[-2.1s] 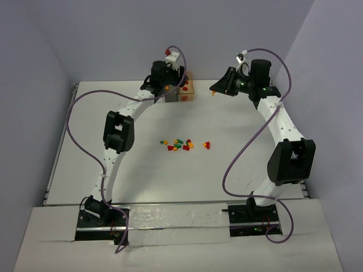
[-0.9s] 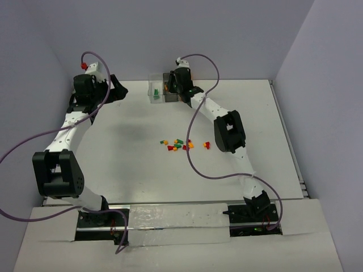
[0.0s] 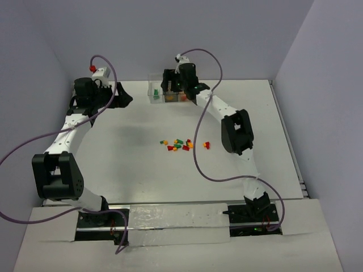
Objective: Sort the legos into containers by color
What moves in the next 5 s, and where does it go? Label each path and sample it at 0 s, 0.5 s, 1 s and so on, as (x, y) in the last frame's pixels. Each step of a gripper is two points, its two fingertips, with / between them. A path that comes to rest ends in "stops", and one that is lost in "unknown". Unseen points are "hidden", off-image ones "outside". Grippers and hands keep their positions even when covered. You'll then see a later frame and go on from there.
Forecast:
robot's left gripper: (117, 98)/(132, 98) (121, 101)/(135, 104) (128, 106)/(140, 110) (129, 109)/(141, 112) (130, 109)/(141, 112) (130, 109)/(141, 113) (130, 110)/(141, 113) (131, 110)/(141, 113) (131, 110)/(141, 113) (130, 109)/(141, 112) (132, 108)/(142, 110)
robot's right gripper: (162, 85)/(176, 84) (201, 105)/(210, 98) (219, 151)/(219, 137) (213, 151)/(211, 137) (209, 153)/(207, 141) (208, 151)/(206, 141) (207, 149)/(206, 143) stops

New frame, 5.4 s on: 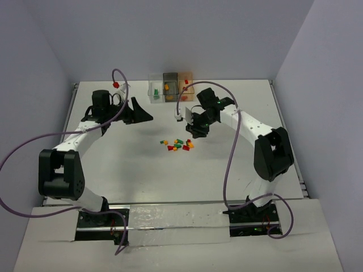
red lego brick: hidden (181, 132) hidden hidden hidden hidden hidden hidden (184, 95) (187, 96) (189, 97)
small yellow lego brick: hidden (178, 132) (177, 132) hidden hidden (170, 96) hidden hidden (173, 98) stops
robot's left gripper: (146, 119)/(153, 117) (169, 128)/(174, 126) (174, 131)/(178, 129) (177, 132)/(179, 131) (174, 129)/(175, 128) (167, 85)/(169, 85) (168, 86)/(170, 86) (161, 83)/(172, 83) (145, 67)/(160, 67) (143, 93)/(157, 95) (139, 111)/(152, 117)
robot's right gripper: (194, 138)/(194, 132) (182, 139)/(183, 133) (179, 137)/(180, 131) (178, 136)/(178, 130) (182, 137)/(183, 131) (192, 108)/(195, 103) (187, 87)/(192, 83) (185, 75)/(190, 73) (182, 82)/(188, 80) (178, 83)/(193, 78) (195, 94)/(212, 86)

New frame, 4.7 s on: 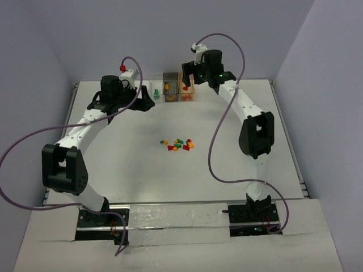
small green lego brick: (162, 142) (162, 142) (162, 142) hidden hidden hidden hidden hidden hidden (165, 131) (169, 130)
yellow lego brick: (166, 142) (166, 142) (166, 142) (166, 142) (166, 142) (166, 142) (166, 142) (166, 142) (166, 142) (168, 131) (173, 129)
robot's left gripper: (140, 101)/(154, 104) (142, 119)/(153, 127) (153, 137)/(156, 145) (159, 135)/(161, 143) (161, 138)/(162, 146) (162, 140)/(162, 144) (162, 139)/(162, 144) (162, 141)/(162, 143) (162, 142)/(162, 143) (164, 132)/(165, 133) (169, 131)/(170, 132)
robot's right gripper: (182, 81)/(198, 75) (197, 107)/(213, 99) (196, 116)/(211, 109) (196, 120)/(210, 113) (197, 121)/(211, 114) (197, 120)/(211, 113) (198, 120)/(212, 114) (197, 121)/(211, 114) (197, 121)/(211, 115) (188, 124)/(194, 124) (181, 122)/(183, 125)

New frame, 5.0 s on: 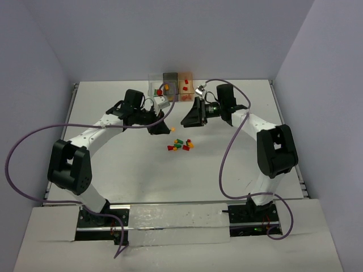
small green lego brick: (169, 130) (171, 129) (172, 131) hidden hidden hidden hidden hidden hidden hidden (157, 91)
yellow lego brick: (172, 129) (175, 129) (175, 131) (175, 127) (176, 127) (177, 128) (178, 119) (181, 103) (183, 91) hidden hidden
robot's left gripper: (169, 131)/(170, 132) (171, 131)/(172, 131) (172, 133)/(172, 134) (172, 128)/(172, 129) (174, 130)/(174, 130) (174, 130)/(174, 130) (173, 130)/(174, 131) (170, 128)/(171, 128) (152, 88)/(153, 89) (156, 89)/(157, 89) (151, 87)/(159, 88)
robot's right gripper: (181, 123)/(184, 125) (178, 127)/(181, 130) (180, 127)/(182, 127) (176, 128)/(179, 130) (176, 126)/(177, 128) (176, 127)/(177, 128) (176, 128)/(176, 128) (178, 118)/(178, 118) (183, 88)/(184, 88) (183, 90)/(184, 90) (174, 87)/(175, 87)

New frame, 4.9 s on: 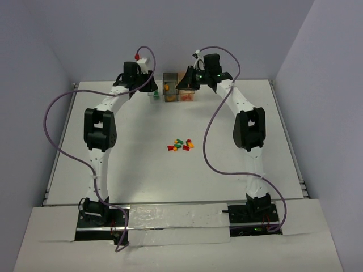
small yellow lego brick: (175, 149) (175, 149) (175, 149) (175, 149) (175, 149) (175, 149) (175, 149) (175, 149) (175, 149) (175, 142) (174, 130)
green lego brick: (178, 146) (178, 146) (178, 146) (178, 146) (178, 146) (178, 146) (178, 146) (178, 146) (178, 145) (177, 139) (176, 126)
robot's left gripper: (152, 87)/(158, 88) (147, 80)/(157, 80) (133, 73)/(146, 74) (135, 84)/(147, 84) (147, 115)/(155, 119) (163, 141)/(167, 150) (168, 141)/(171, 149) (170, 143)/(172, 150) (170, 146)/(171, 149) (170, 144)/(171, 147) (167, 128)/(170, 130)
robot's right gripper: (176, 88)/(177, 89) (169, 86)/(170, 86) (171, 84)/(172, 85) (168, 86)/(174, 91) (171, 77)/(179, 80) (196, 103)/(207, 105) (201, 114)/(211, 115) (202, 115)/(211, 117) (202, 115)/(211, 117) (203, 114)/(212, 117) (195, 116)/(200, 121)

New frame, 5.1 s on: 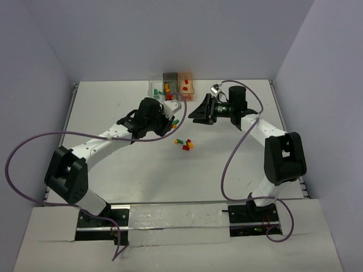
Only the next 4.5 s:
red sloped lego brick: hidden hidden hidden hidden (179, 122) (179, 122) (176, 124) (172, 123) (170, 99) (180, 87)
green lego brick: (175, 122) (178, 117) (179, 118) (180, 117) (183, 116) (184, 115) (181, 117) (182, 118) (196, 111) (205, 109)
robot's left gripper: (168, 126)/(171, 129) (172, 122)/(174, 124) (173, 122)/(176, 124) (173, 122)/(176, 124) (158, 113)/(167, 119) (169, 125)/(172, 126) (174, 125)/(175, 126) (176, 128)/(176, 128) (166, 116)/(167, 116) (181, 89)/(182, 89)
robot's right gripper: (189, 116)/(193, 120) (179, 121)/(182, 125) (177, 120)/(180, 122) (178, 121)/(179, 122) (182, 120)/(182, 121) (182, 120)/(182, 120) (179, 122)/(179, 123) (179, 123)/(180, 123) (194, 114)/(195, 114) (204, 113)/(205, 113)

